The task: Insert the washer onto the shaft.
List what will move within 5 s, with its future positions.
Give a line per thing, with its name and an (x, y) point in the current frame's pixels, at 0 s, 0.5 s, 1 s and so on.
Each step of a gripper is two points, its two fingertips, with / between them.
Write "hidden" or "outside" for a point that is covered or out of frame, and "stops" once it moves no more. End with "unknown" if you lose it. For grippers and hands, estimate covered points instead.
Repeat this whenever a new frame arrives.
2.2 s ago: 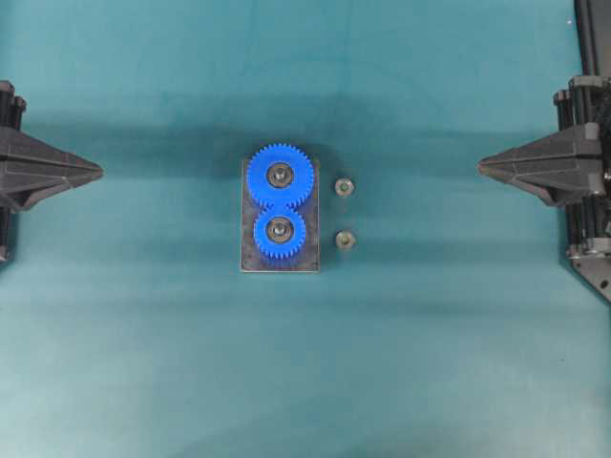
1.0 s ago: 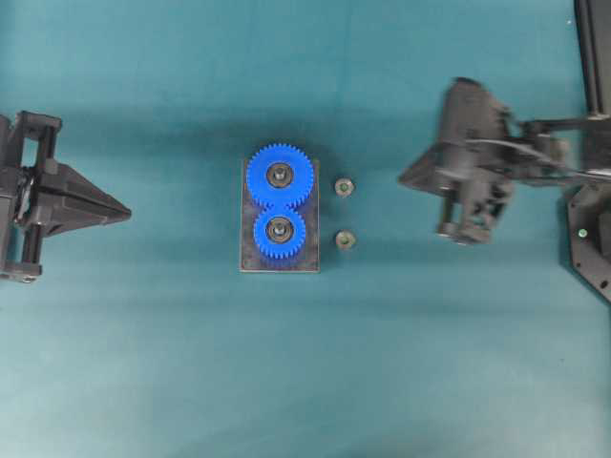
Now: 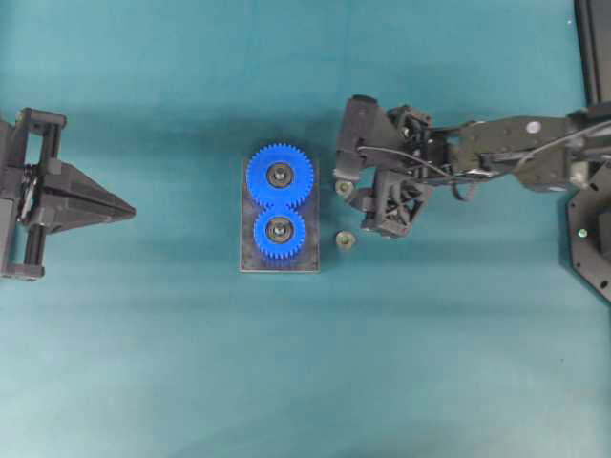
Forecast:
small metal washer: (344, 187) (344, 187) (344, 187) (344, 187) (317, 167) (289, 165) (278, 172) stops
robot's right gripper: (345, 206)/(355, 166) (339, 210)/(348, 171) (339, 206)/(347, 173) (342, 199)/(346, 182) (319, 173)/(325, 154) (281, 170)/(286, 151) (278, 181)/(282, 161) (275, 185)/(280, 165) (275, 185)/(280, 165) (275, 187)/(281, 161) (294, 193)/(306, 139)

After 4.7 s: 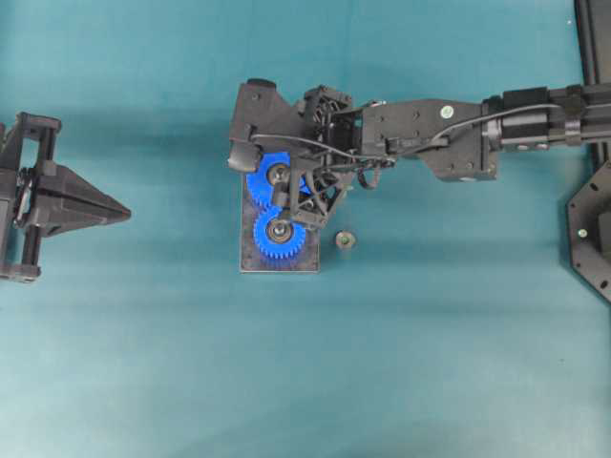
small metal washer: (345, 239) (345, 239) (345, 239) (345, 239) (345, 239) (345, 239) hidden hidden (279, 230) stops
robot's right gripper: (271, 201)/(284, 146) (321, 211)/(330, 155) (349, 267)/(352, 216) (343, 269)/(345, 224) (346, 258)/(348, 226) (349, 250)/(350, 231) (321, 235)/(324, 214) (285, 238)/(287, 217) (278, 240)/(280, 219) stops

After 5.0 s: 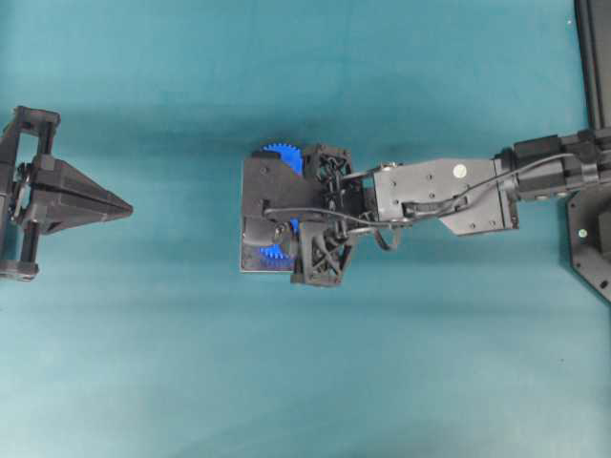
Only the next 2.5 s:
robot's right gripper: (276, 244)/(279, 217) (274, 248)/(281, 193) (312, 231)/(317, 171) (341, 215)/(347, 158) (366, 215)/(371, 158) (384, 219)/(387, 162)

